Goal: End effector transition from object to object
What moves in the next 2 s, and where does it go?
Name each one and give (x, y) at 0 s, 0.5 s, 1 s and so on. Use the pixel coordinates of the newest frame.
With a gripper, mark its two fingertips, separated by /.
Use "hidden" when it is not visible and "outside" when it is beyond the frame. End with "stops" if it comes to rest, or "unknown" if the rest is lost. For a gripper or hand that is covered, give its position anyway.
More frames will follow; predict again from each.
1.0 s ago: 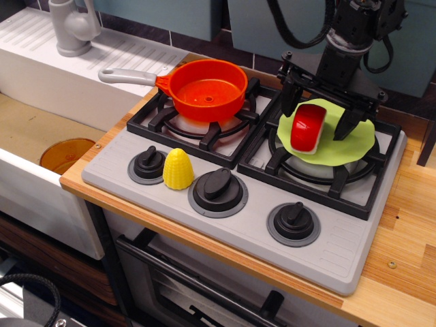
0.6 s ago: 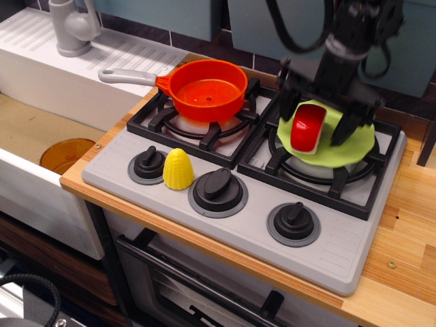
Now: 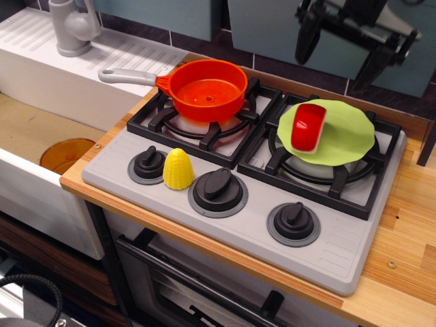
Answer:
black robot gripper: (300, 63)/(356, 91) (238, 63)/(290, 94) (184, 84)/(232, 117) (150, 120)/(195, 152) (151, 139)/(192, 168)

